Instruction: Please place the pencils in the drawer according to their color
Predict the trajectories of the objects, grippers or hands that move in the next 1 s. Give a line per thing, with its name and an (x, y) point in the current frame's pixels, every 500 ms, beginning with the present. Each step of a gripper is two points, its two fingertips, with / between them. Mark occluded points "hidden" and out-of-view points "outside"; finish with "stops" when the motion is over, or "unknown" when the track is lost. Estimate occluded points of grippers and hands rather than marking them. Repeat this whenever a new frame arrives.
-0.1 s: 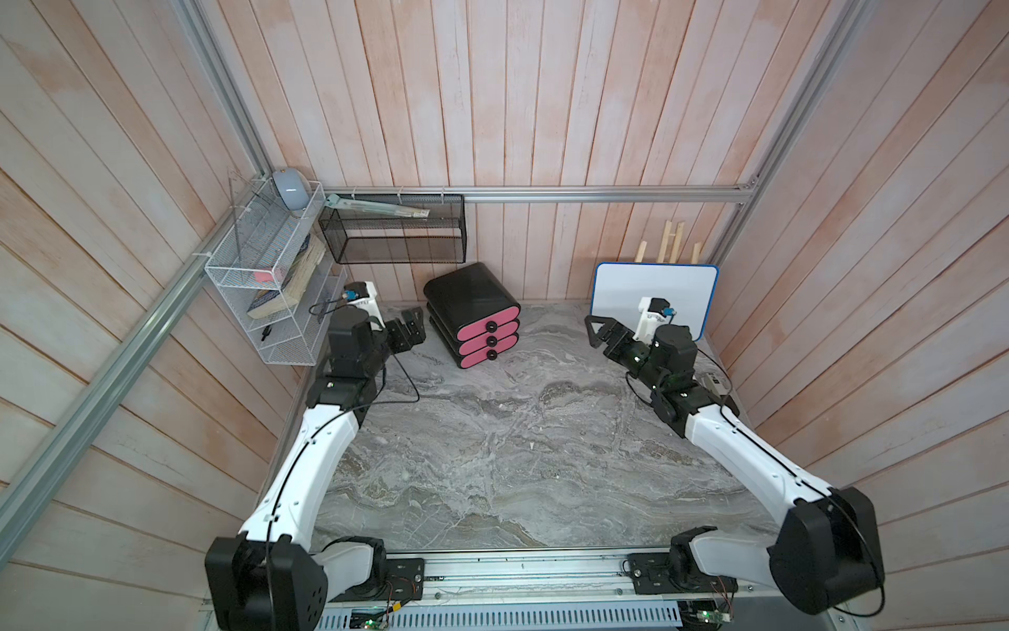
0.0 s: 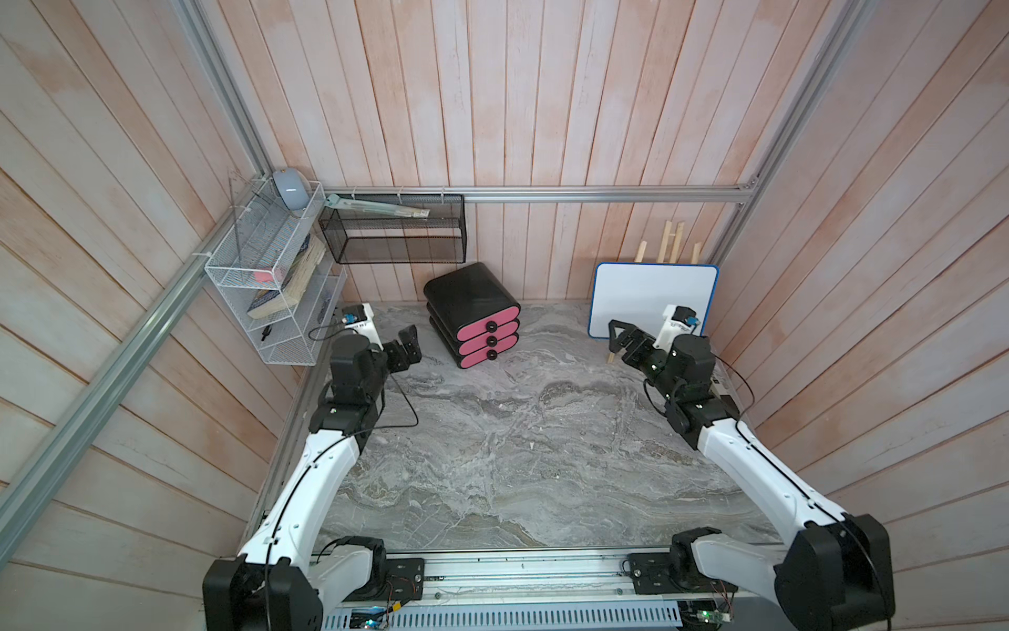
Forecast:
robot's left gripper: (375, 337)/(414, 328) (357, 386)/(398, 378) (366, 392)/(405, 386)
robot's right gripper: (611, 322)/(638, 337) (662, 372)/(701, 388) (654, 385)/(693, 394)

